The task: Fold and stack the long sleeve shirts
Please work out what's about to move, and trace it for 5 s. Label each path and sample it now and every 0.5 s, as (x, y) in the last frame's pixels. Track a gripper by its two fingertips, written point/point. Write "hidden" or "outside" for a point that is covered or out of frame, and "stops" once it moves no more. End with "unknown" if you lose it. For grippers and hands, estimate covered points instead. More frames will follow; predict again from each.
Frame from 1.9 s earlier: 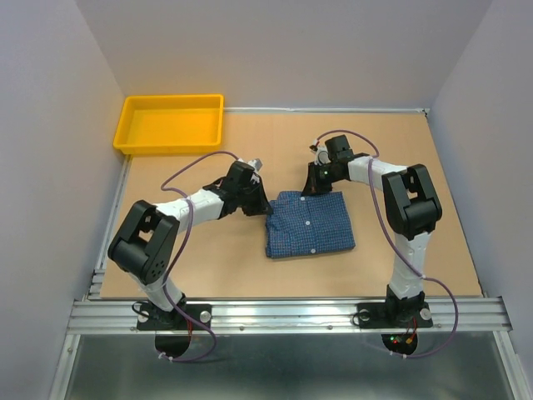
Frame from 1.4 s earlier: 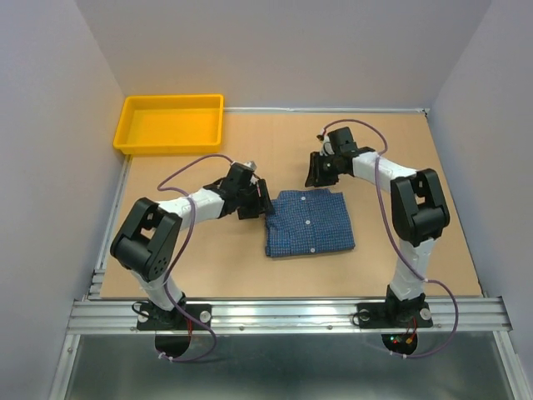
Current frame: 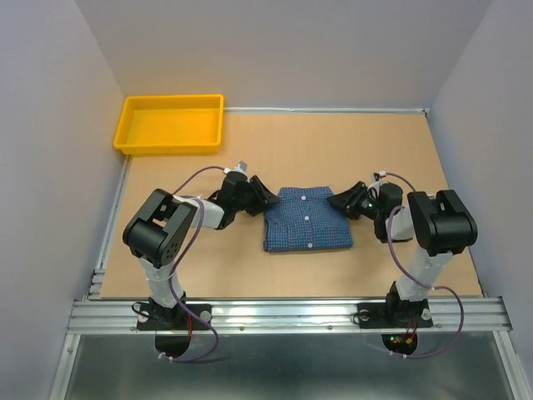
robot's left gripper: (270, 204)/(278, 198) (266, 184)/(279, 178) (268, 186)/(280, 180) (273, 178)/(289, 172) (274, 224)/(282, 219) (271, 222)/(281, 216) (274, 231)/(282, 226) (271, 211)/(280, 206) (271, 219)/(282, 214) (285, 197)/(310, 207) (306, 217)/(320, 228)
robot's right gripper: (328, 197)/(331, 201) (328, 167)/(331, 170) (321, 189)/(324, 192) (319, 166)/(321, 168) (297, 210)/(299, 213) (310, 197)/(312, 199) (325, 230)/(327, 234) (329, 196)/(331, 199) (332, 207)/(334, 211) (345, 198)/(356, 207) (354, 213)/(367, 223)

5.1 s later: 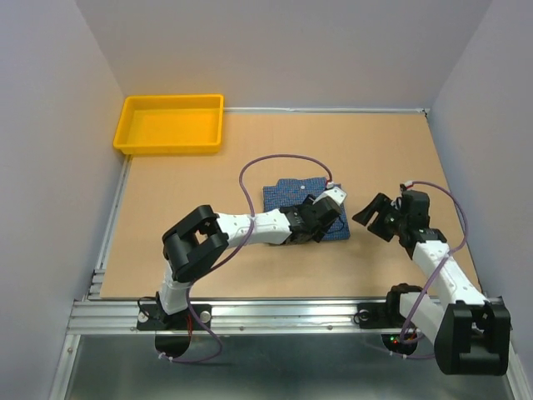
blue checked shirt: (305, 211) (292, 207) (284, 206) (279, 203) (277, 201) (277, 201) (280, 202) (287, 205) (291, 207) (320, 187) (361, 178)
robot's left gripper: (305, 218)/(318, 228) (288, 219)/(302, 228) (249, 200)/(271, 209) (278, 225)/(297, 244) (278, 236)/(287, 256) (286, 244)/(286, 245) (294, 240)/(294, 240) (308, 238)/(308, 238) (316, 241)/(319, 245) (271, 179)/(292, 186) (240, 180)/(260, 183)
robot's right gripper: (353, 217)/(366, 226) (334, 234)/(339, 237) (290, 242)/(296, 243) (314, 217)/(326, 228) (325, 211)/(335, 225) (328, 211)/(338, 226) (318, 211)/(328, 230) (308, 210)/(315, 230) (312, 219)/(312, 220) (328, 182)/(328, 182) (370, 151)/(370, 151)

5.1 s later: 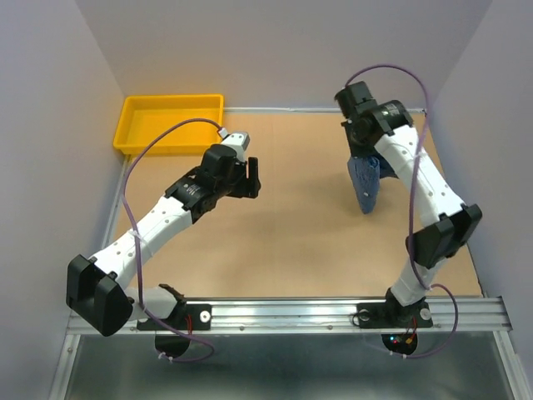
blue checked shirt: (369, 177) (330, 197) (299, 213) (301, 215) (300, 213) (299, 214) (298, 214) stops
robot's left gripper: (240, 182)/(260, 185) (217, 231)/(236, 227) (210, 231)/(225, 221) (229, 234)/(246, 225) (245, 225)/(259, 217) (252, 226)/(264, 218) (253, 211)/(268, 203) (251, 207)/(265, 203) (260, 202)/(264, 201) (246, 205)/(255, 203) (241, 191)/(260, 185)
robot's right gripper: (367, 153)/(367, 153) (289, 223)/(289, 223) (268, 240)/(284, 223) (286, 199)/(301, 192) (281, 242)/(284, 241) (282, 265)/(284, 264) (277, 244)/(284, 241) (273, 243)/(280, 241) (274, 250)/(280, 248) (274, 250)/(280, 248) (301, 206)/(308, 207)

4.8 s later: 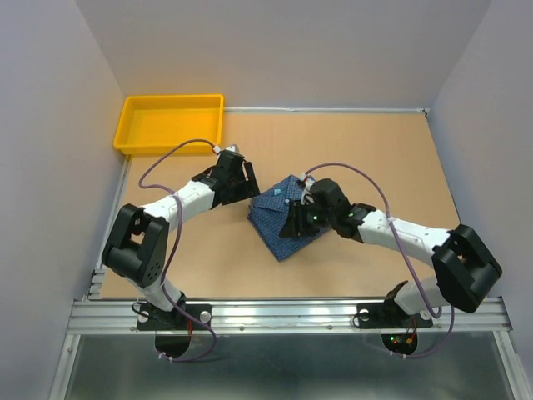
blue checked shirt: (293, 215) (297, 215) (301, 214) (306, 214) (313, 213) (316, 211) (336, 189) (369, 155) (395, 128) stops
robot's left gripper: (238, 198)/(258, 192) (245, 218)/(261, 212) (248, 217)/(263, 211) (259, 219)/(272, 214) (277, 217)/(288, 212) (244, 210)/(261, 200) (188, 190)/(207, 180) (184, 194)/(202, 185) (180, 194)/(198, 185) (179, 193)/(197, 184) (151, 172)/(178, 162)
robot's right gripper: (280, 233)/(287, 232) (321, 205)/(328, 208) (337, 206)/(350, 217) (333, 228)/(340, 246) (322, 225)/(328, 244) (326, 228)/(327, 234) (338, 204)/(338, 204) (388, 162)/(388, 162) (401, 144)/(401, 144) (403, 140)/(405, 160) (445, 120)/(465, 142)

